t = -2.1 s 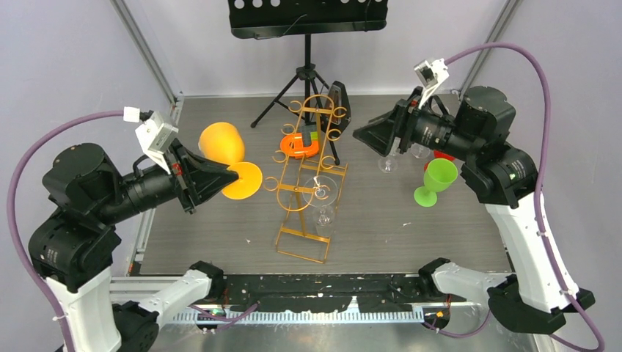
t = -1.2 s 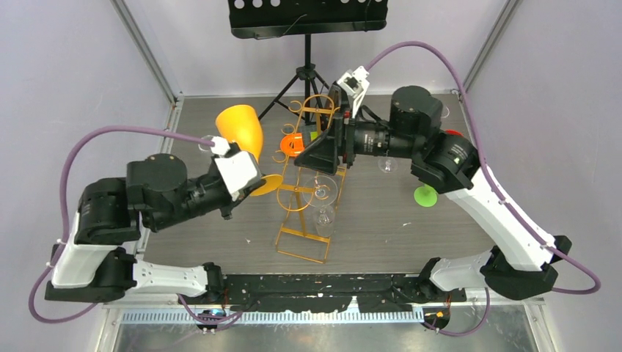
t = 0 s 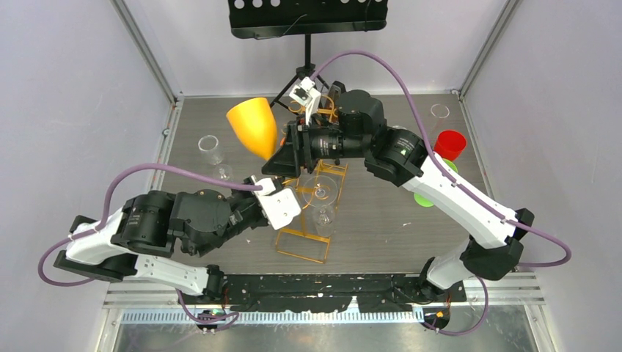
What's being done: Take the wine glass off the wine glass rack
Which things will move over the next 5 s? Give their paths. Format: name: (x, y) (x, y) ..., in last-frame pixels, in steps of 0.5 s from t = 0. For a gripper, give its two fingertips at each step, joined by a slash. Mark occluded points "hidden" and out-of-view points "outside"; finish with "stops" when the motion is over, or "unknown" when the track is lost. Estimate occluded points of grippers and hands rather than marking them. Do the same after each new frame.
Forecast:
orange plastic goblet: (258, 140) (253, 138) (272, 136) (315, 128) (334, 131) (318, 145) (299, 155) (296, 152) (291, 148) (278, 138) (262, 130)
robot's left gripper: (284, 181)/(284, 182) (282, 182)/(283, 184) (259, 158)/(283, 196) (242, 142)/(273, 181) (235, 131)/(267, 161) (237, 135)/(264, 149) (258, 148)/(275, 153) (266, 152)/(270, 154) (268, 151)/(269, 151) (266, 144)/(267, 144) (232, 129)/(232, 129)
robot's right gripper: (263, 171)/(270, 164) (262, 170)/(264, 168) (281, 168)/(282, 166) (325, 155)/(327, 152) (350, 152)/(353, 148) (336, 153)/(338, 148) (318, 155)/(319, 151) (316, 148)/(317, 144) (316, 146)/(317, 142) (320, 155)/(330, 131) (349, 145)/(375, 114)

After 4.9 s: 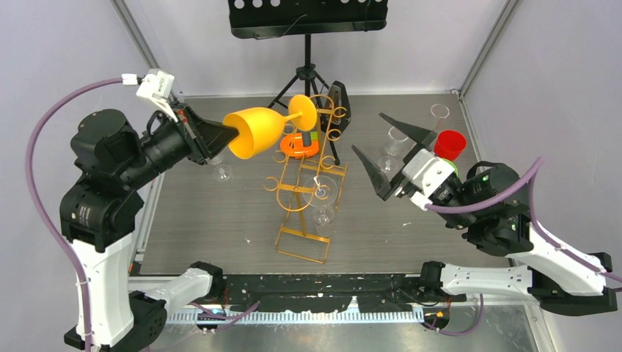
orange plastic goblet: (266, 128) (226, 141) (227, 167) (232, 177) (231, 175) (231, 178) stops
robot's left gripper: (236, 129)/(237, 129) (199, 143)/(200, 143) (207, 172)/(207, 172) (215, 179)/(216, 179) (214, 174)/(215, 174) (215, 176)/(216, 175) (213, 178)/(220, 176) (202, 178)/(222, 173) (204, 175)/(227, 170) (228, 176)/(246, 173) (246, 183)/(262, 182)
robot's right gripper: (348, 145)/(373, 114) (340, 147)/(370, 118) (349, 153)/(381, 131) (346, 175)/(373, 158) (351, 193)/(376, 178) (355, 200)/(380, 186) (355, 204)/(380, 189) (362, 202)/(391, 189) (369, 199)/(398, 188) (358, 206)/(383, 197) (336, 197)/(353, 194)

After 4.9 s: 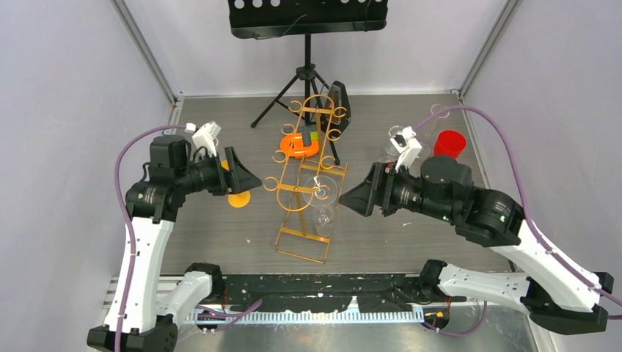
robot's left gripper: (245, 183)/(260, 181) (253, 183)/(268, 184) (256, 184)/(272, 186) (256, 186)/(272, 188) (257, 186)/(273, 189) stops
robot's right gripper: (340, 199)/(357, 195) (327, 195)/(340, 194) (323, 195)/(333, 196) (325, 195)/(330, 195) (325, 194)/(330, 195) (326, 194)/(330, 194) (325, 189)/(330, 190) (322, 187)/(327, 188) (319, 186)/(323, 187) (320, 188)/(321, 188) (331, 182)/(332, 183)

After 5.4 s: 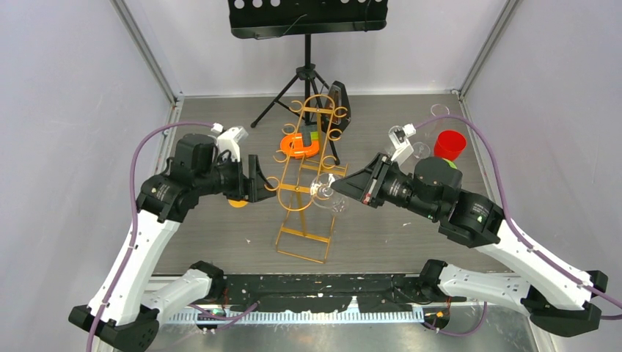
clear wine glass: (329, 195) (346, 199) (361, 208) (374, 193) (376, 165) (336, 145) (294, 137) (280, 132) (268, 128) (263, 125) (259, 141)
robot's left gripper: (258, 189)/(275, 192) (251, 187)/(271, 190) (241, 200)/(263, 204) (244, 218)/(262, 223) (247, 193)/(262, 199) (262, 164)/(272, 166) (269, 160)/(275, 162) (272, 163)/(278, 164) (274, 163)/(276, 164) (275, 162)/(275, 162) (269, 174)/(270, 175)
robot's right gripper: (333, 185)/(334, 185) (352, 193)/(352, 193) (362, 212)/(363, 212) (379, 204)/(380, 203) (371, 185)/(371, 184) (340, 190)/(340, 188) (302, 198)/(302, 196) (275, 196)/(275, 194) (269, 190)/(269, 188) (268, 192)/(268, 190) (301, 200)/(306, 167)

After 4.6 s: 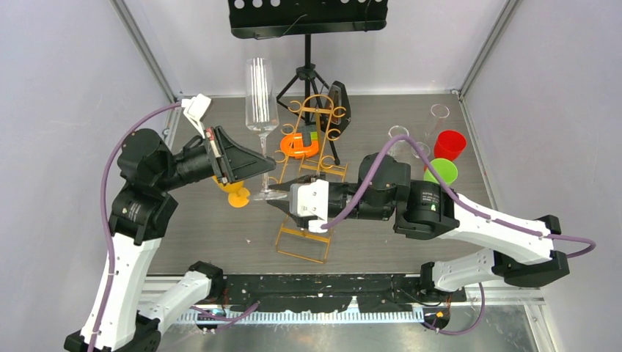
clear wine glass: (263, 125) (258, 147) (250, 196) (258, 233) (260, 247) (259, 251) (259, 254) (263, 261) (291, 264) (338, 248) (367, 221)
robot's left gripper: (274, 163)/(274, 163) (268, 181)/(268, 182) (254, 226)/(254, 227) (250, 262)/(250, 263) (248, 270)/(248, 272) (245, 272)/(245, 273) (245, 272)/(245, 273) (245, 263)/(245, 280) (245, 251)/(246, 282) (242, 244)/(246, 278) (241, 237)/(248, 274)
robot's right gripper: (268, 199)/(269, 187) (308, 195)/(315, 161) (312, 206)/(315, 171) (315, 239)/(309, 204) (310, 250)/(300, 219) (296, 253)/(288, 225) (289, 250)/(287, 243) (287, 252)/(287, 250) (311, 256)/(310, 254) (364, 247)/(363, 245) (385, 210)/(386, 209)

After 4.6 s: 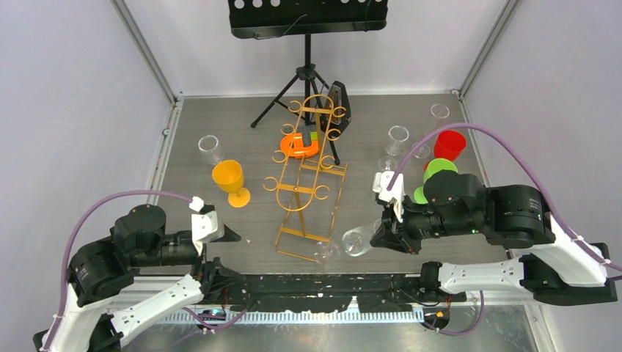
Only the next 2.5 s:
clear wine glass: (353, 242) (373, 212) (385, 195) (389, 188) (389, 186) (390, 183)
robot's left gripper: (241, 241)/(247, 276) (241, 236)/(248, 273) (247, 233)/(256, 267) (252, 229)/(262, 262) (251, 228)/(263, 260) (245, 216)/(261, 246)
robot's right gripper: (372, 240)/(372, 238) (385, 201)/(386, 200) (390, 179)/(391, 178) (393, 170)/(395, 169) (388, 161)/(401, 157) (387, 147)/(418, 140)

